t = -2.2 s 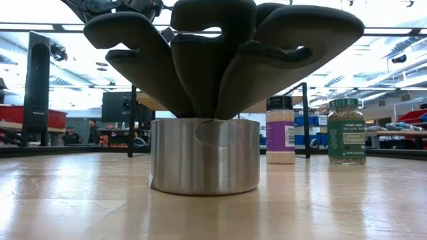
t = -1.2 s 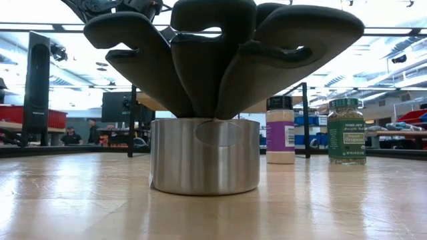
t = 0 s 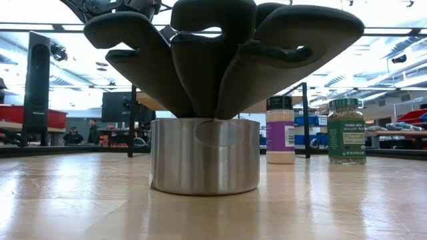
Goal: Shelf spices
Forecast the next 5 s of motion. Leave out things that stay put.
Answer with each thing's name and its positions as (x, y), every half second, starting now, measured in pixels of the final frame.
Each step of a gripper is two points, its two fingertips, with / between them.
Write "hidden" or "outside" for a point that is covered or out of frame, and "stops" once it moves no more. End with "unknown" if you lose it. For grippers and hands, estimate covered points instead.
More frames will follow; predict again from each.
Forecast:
left gripper: (163, 85)/(185, 79) (167, 97)/(187, 92) (169, 98)/(187, 93) (170, 99)/(187, 95) outside outside outside (183, 54)/(186, 48) (173, 52)/(175, 45) (169, 55)/(172, 49) (166, 53)/(169, 46)
right gripper: outside outside outside outside outside outside outside (201, 47)/(211, 50) (209, 49)/(219, 52) (223, 50)/(231, 53) (237, 52)/(241, 55)

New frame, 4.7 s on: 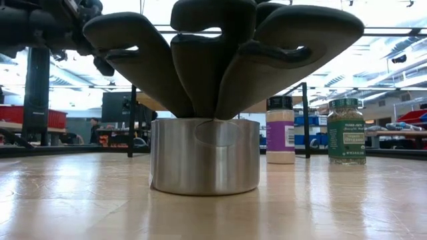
left gripper: (170, 57)/(173, 50) (163, 51)/(166, 44) (155, 45)/(158, 38) stops
right gripper: (227, 50)/(234, 53) (244, 53)/(246, 56) (260, 56)/(258, 59) (274, 64)/(268, 68) (286, 73)/(279, 78) (281, 91)/(274, 94) (281, 113)/(274, 114) (269, 98)/(263, 100) (253, 73)/(250, 77) (237, 48)/(236, 55) (231, 48)/(232, 54)

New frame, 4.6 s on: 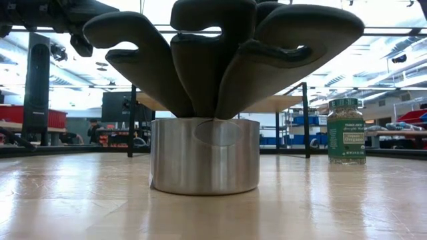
left gripper: (153, 43)/(157, 37) (152, 47)/(155, 41) (150, 51)/(154, 45) stops
right gripper: (234, 43)/(234, 50) (230, 49)/(232, 55) (227, 55)/(230, 59) (216, 65)/(221, 68) (213, 67)/(219, 70) (213, 67)/(219, 70) (211, 63)/(219, 68) (214, 61)/(221, 66) (217, 60)/(223, 65) (220, 63)/(225, 67) (220, 67)/(225, 70)

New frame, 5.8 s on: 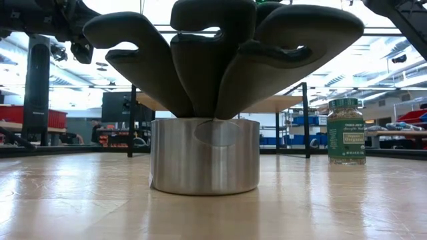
oregano jar with green label: (346, 132) (346, 132) (346, 132) (346, 132) (346, 132) (346, 132) (346, 132) (345, 132) (333, 124) hidden hidden
right gripper: (220, 67)/(225, 70) (220, 63)/(227, 68) (259, 41)/(260, 47) (298, 19)/(294, 25) (323, 37)/(318, 40) (337, 78)/(336, 77) (347, 102)/(342, 101) (349, 120)/(336, 119) (341, 114)/(331, 112) (291, 69)/(285, 71) (251, 47)/(248, 51)

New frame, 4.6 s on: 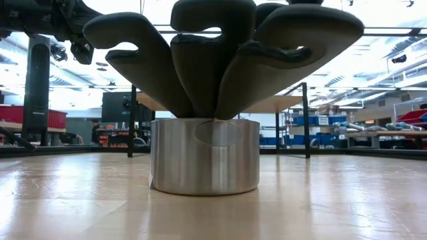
right gripper: (280, 60)/(275, 63) (244, 43)/(242, 48) (237, 52)/(237, 56) (233, 58)/(234, 63) (231, 63)/(233, 67) (230, 67)/(232, 70) (230, 63)/(234, 68) (234, 63)/(237, 68) (231, 61)/(235, 66) (229, 60)/(233, 65) (227, 62)/(231, 67)

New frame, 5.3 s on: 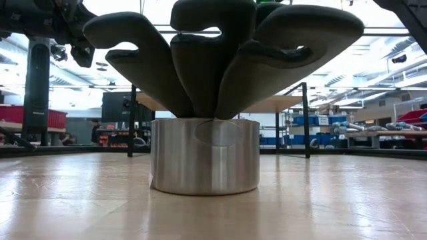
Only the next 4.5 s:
right gripper: (225, 63)/(230, 68) (225, 63)/(230, 68) (225, 63)/(230, 68) (225, 63)/(230, 68) (225, 63)/(230, 68) (225, 63)/(230, 68) (225, 63)/(230, 68) (225, 63)/(230, 68) (224, 62)/(230, 67) (216, 58)/(223, 62)

